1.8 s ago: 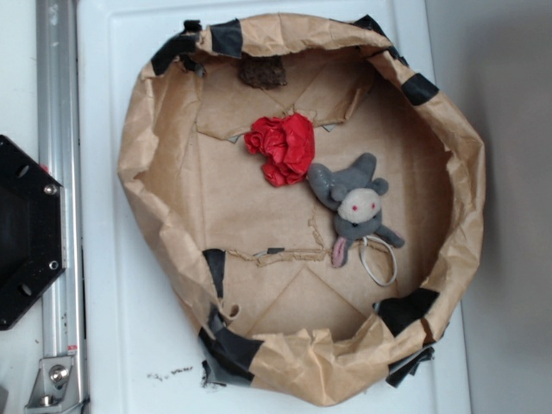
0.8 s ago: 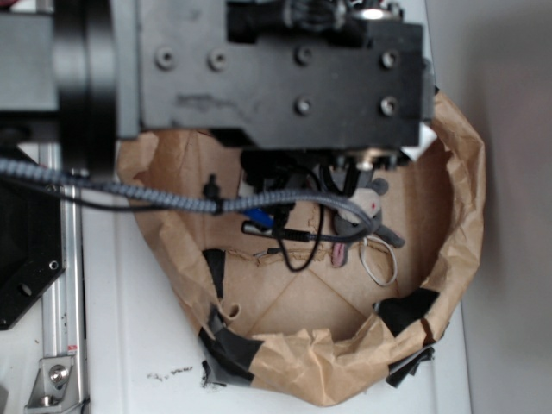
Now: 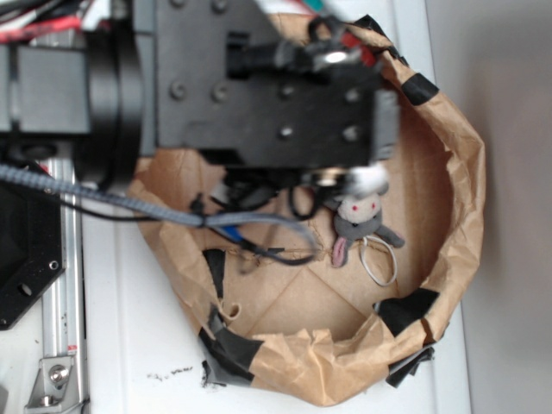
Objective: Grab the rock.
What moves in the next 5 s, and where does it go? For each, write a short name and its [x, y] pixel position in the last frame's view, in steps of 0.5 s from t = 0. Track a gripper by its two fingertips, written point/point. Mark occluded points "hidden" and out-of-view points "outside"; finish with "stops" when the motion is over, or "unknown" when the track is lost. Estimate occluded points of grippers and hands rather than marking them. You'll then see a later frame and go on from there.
robot's right gripper: [291, 88]/[248, 167] [291, 77]/[225, 124] [301, 28]/[233, 73] [308, 31]/[240, 72] [304, 46]/[241, 82] [293, 50]/[250, 74] [299, 31]/[236, 66] [301, 25]/[240, 60] [296, 29]/[252, 54] [291, 24]/[248, 53] [325, 83]/[312, 113]

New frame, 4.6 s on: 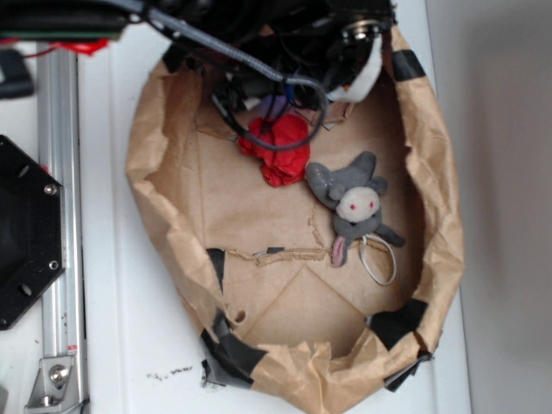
robot's right gripper: [295, 34]/[257, 65] [322, 99]/[314, 128] [270, 113]/[267, 151] [303, 72]/[258, 131] [318, 44]/[240, 103] [306, 30]/[227, 76] [303, 43]/[228, 74] [291, 26]/[218, 53] [290, 21]/[227, 43] [289, 23]/[235, 42] [286, 30]/[232, 56]

